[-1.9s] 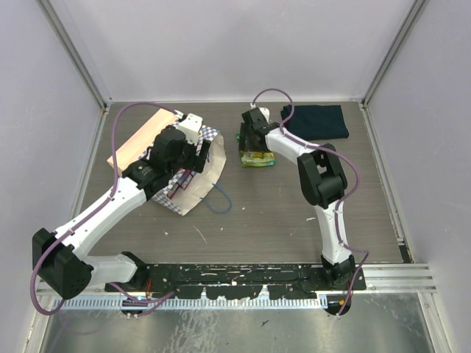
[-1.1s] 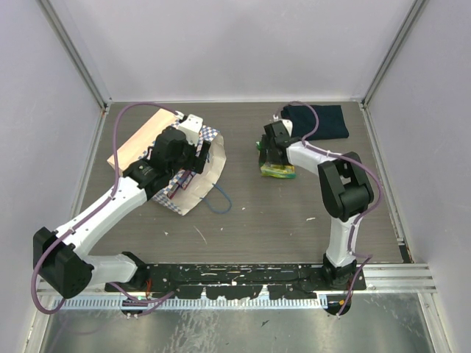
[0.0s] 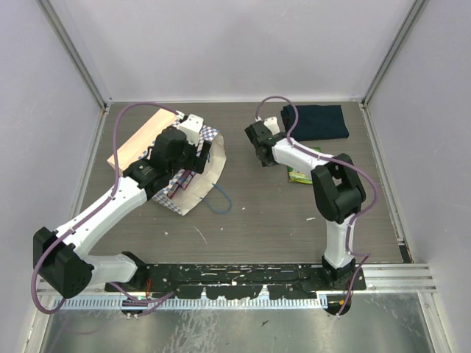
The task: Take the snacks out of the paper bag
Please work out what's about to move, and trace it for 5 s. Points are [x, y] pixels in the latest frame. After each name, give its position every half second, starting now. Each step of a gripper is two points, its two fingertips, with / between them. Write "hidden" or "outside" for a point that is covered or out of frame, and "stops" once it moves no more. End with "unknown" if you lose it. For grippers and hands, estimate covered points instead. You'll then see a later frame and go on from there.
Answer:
green and yellow candy packet: [305, 165] [317, 164] [330, 164] [341, 165] stops
green and yellow candy packet: hidden hidden hidden hidden hidden hidden hidden hidden hidden [220, 198] [262, 194]
robot's left gripper: [182, 147]/[205, 157] [182, 147]/[205, 157] [182, 148]/[205, 157] [184, 149]/[206, 158] [184, 146]/[207, 156] [176, 142]/[201, 148] [170, 150]/[195, 156] [166, 149]/[193, 155] [168, 146]/[194, 151] [171, 137]/[198, 142] [171, 137]/[198, 142]
robot's right gripper: [276, 161]/[292, 158] [296, 174]/[305, 171] [315, 176]/[317, 175] [326, 176]/[338, 174] [263, 156]/[286, 162] [197, 173]/[204, 181] [179, 160]/[183, 168] [178, 164]/[182, 171] [187, 176]/[187, 176] [229, 203]/[229, 203] [269, 187]/[278, 202]

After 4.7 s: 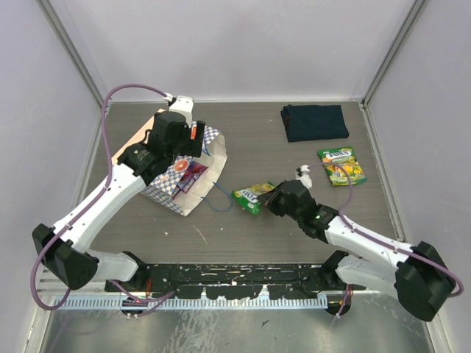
green and yellow candy packet: [254, 197] [268, 191] [275, 188] [279, 188] [284, 186] [291, 181] [293, 180] [290, 181] stops
robot's left gripper: [171, 136]/[198, 141] [170, 137]/[198, 142] [174, 139]/[201, 146] [170, 140]/[198, 146] [171, 140]/[198, 147] [174, 142]/[201, 149] [177, 145]/[204, 152] stops
robot's right gripper: [258, 198]/[258, 198] [254, 177]/[271, 195] [264, 174]/[289, 178] [264, 188]/[288, 188] [280, 179]/[303, 189] [288, 170]/[304, 188] [299, 162]/[299, 163] [278, 179]/[278, 179] [276, 158]/[276, 158] [269, 177]/[269, 177] [271, 155]/[293, 161]

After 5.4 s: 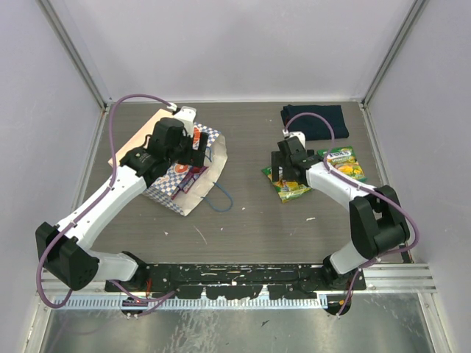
green and yellow candy packet: [341, 165] [341, 165] [341, 165] [341, 165] [343, 166] [353, 170] stops
green and yellow candy packet: [288, 181] [292, 178] [299, 170] [303, 166] [308, 164] [322, 165] [316, 166] [313, 169] stops
robot's left gripper: [177, 147]/[203, 154] [176, 151]/[202, 157] [176, 150]/[202, 156] [176, 145]/[202, 152] [176, 145]/[202, 152] [176, 145]/[202, 152] [176, 145]/[202, 152] [177, 143]/[203, 150] [188, 142]/[212, 152] [192, 136]/[215, 145] [203, 142]/[204, 143]
robot's right gripper: [280, 176]/[305, 175] [281, 181]/[305, 181] [288, 171]/[312, 174] [293, 166]/[317, 170] [294, 165]/[317, 172] [310, 163]/[331, 174] [300, 165]/[322, 173] [299, 169]/[323, 175] [280, 150]/[305, 156] [246, 168]/[270, 171] [228, 174]/[248, 178]

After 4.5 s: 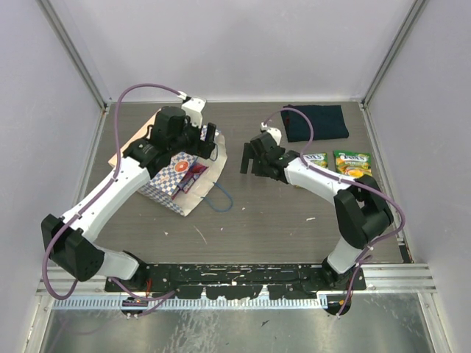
purple candy packet: [188, 177] [187, 176] [187, 176] [187, 176] [187, 176] [195, 182] [227, 195] [254, 189] [249, 141] [246, 151] [246, 158]
robot's left gripper: [193, 136]/[215, 145] [202, 142]/[203, 142] [183, 132]/[184, 133] [181, 135]/[182, 135] [181, 138]/[182, 138] [177, 138]/[178, 138] [174, 137]/[175, 137] [172, 138]/[173, 138] [169, 136]/[170, 136] [159, 132]/[160, 132] [152, 133]/[153, 133]
robot's right gripper: [245, 168]/[268, 171] [225, 175]/[245, 179] [195, 175]/[204, 183] [195, 173]/[201, 179] [199, 173]/[202, 177] [208, 180]/[208, 180] [260, 201]/[260, 201] [273, 188]/[273, 188] [252, 133]/[252, 133] [253, 155]/[254, 154] [250, 164]/[251, 163]

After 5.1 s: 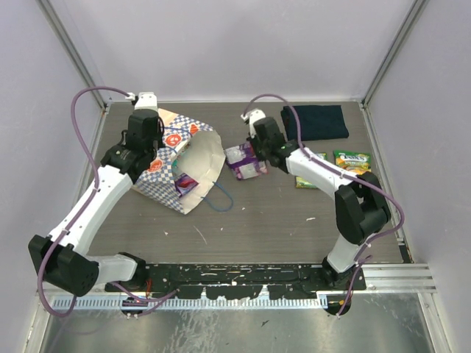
purple candy packet: [246, 160] hidden hidden hidden [242, 154] [247, 149] [253, 145] stops
purple candy packet: [181, 183] [181, 183] [181, 183] [181, 183] [181, 183] [181, 184] [182, 184] [182, 185] [182, 185] [180, 184] [219, 195]
robot's left gripper: [151, 134]/[152, 134] [149, 133]/[150, 133] [150, 133]/[151, 133] [150, 133]/[151, 133] [150, 133]/[151, 133] [151, 135]/[151, 135] [159, 137]/[160, 137] [164, 137]/[164, 137] [163, 138]/[164, 138] [162, 130]/[163, 130] [156, 137]/[156, 137]
robot's right gripper: [259, 149]/[260, 149] [254, 127]/[254, 127] [231, 175]/[246, 155] [232, 162]/[249, 157] [240, 158]/[256, 155] [252, 147]/[275, 148] [213, 165]/[229, 166] [188, 179]/[199, 183] [191, 181]/[203, 188] [187, 181]/[191, 185] [224, 189]/[225, 190]

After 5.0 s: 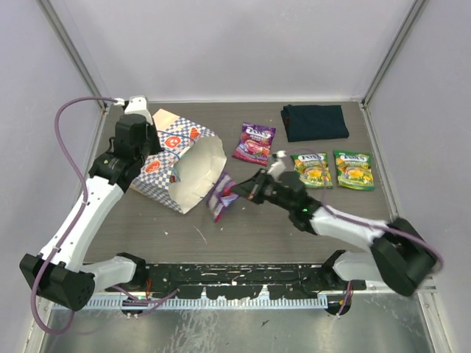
checkered paper bag: [174, 161] [174, 161] [172, 160] [170, 161] [167, 162] [161, 165] [159, 168] stops
purple candy packet: [222, 196] [251, 185] [256, 182] [258, 184] [254, 200] [262, 201] [261, 200] [252, 201] [242, 203] [235, 205] [227, 208]
teal snack packet: [170, 167] [170, 167] [168, 165] [165, 167] [161, 168] [155, 170] [152, 173] stops
robot's left gripper: [155, 137]/[156, 137] [154, 141]/[155, 140] [139, 143]/[140, 143] [135, 146]/[136, 146] [131, 147]/[132, 146] [125, 149]/[126, 148] [132, 151]/[133, 151] [138, 155]/[139, 154] stops
robot's right gripper: [231, 188]/[231, 188] [261, 180]/[261, 180] [266, 216]/[266, 216] [271, 195]/[271, 195] [265, 189]/[265, 189] [237, 151]/[250, 168] [264, 189]/[283, 200] [268, 191]/[288, 200] [241, 196]/[261, 198] [220, 202]/[242, 195] [226, 197]/[251, 196]

